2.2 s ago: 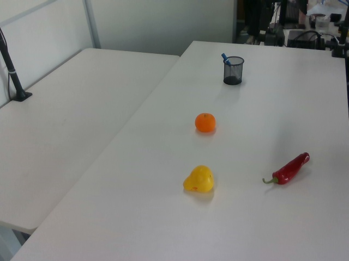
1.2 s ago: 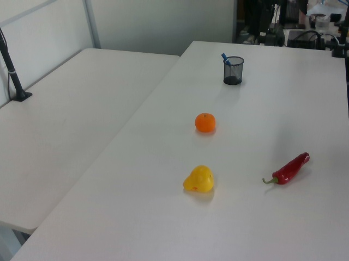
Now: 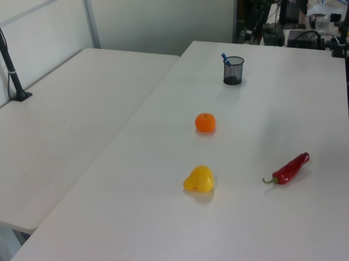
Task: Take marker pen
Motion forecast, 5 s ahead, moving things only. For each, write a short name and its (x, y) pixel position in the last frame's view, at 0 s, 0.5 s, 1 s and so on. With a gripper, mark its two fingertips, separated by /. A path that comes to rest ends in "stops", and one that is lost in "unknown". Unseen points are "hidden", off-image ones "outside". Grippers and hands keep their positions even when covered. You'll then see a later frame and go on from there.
blue and white marker pen: (231, 67) (231, 67) (231, 67) (231, 67) (231, 67) (231, 67) (231, 67) (231, 68) (231, 60) (232, 47) (242, 27)
gripper: (251, 31)/(246, 39) (244, 19)/(237, 27) (242, 18)/(232, 27) (236, 29)/(227, 37) (229, 41)/(222, 48) (228, 50)/(221, 56) (228, 53)/(221, 59) (226, 55)/(221, 59) (223, 54)/(221, 56) (224, 34)/(222, 36) (234, 8)/(231, 10)

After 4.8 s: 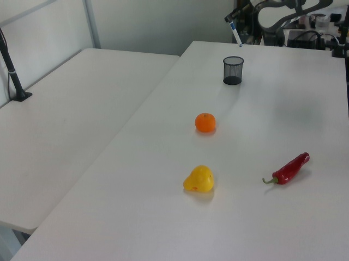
blue and white marker pen: (235, 32) (250, 22) (273, 34) (285, 56) (289, 74) (286, 87) (285, 91) (277, 98) (266, 112) (263, 123) (263, 126)
gripper: (229, 17)/(226, 19) (241, 6)/(239, 7) (259, 23)/(257, 25) (270, 52)/(269, 54) (273, 70)/(273, 72) (271, 82)/(270, 84) (271, 86)/(271, 88) (262, 93)/(261, 94) (249, 107)/(249, 109) (247, 119)/(246, 121) (248, 116)/(245, 124)

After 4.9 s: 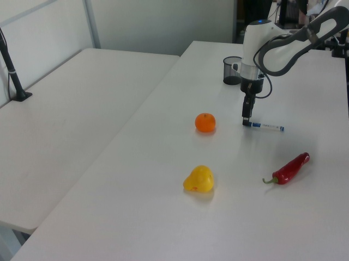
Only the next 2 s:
gripper: (248, 117)/(246, 124) (248, 107)/(244, 118) (264, 62)/(258, 71) (282, 37)/(274, 45) (276, 32)/(270, 40)

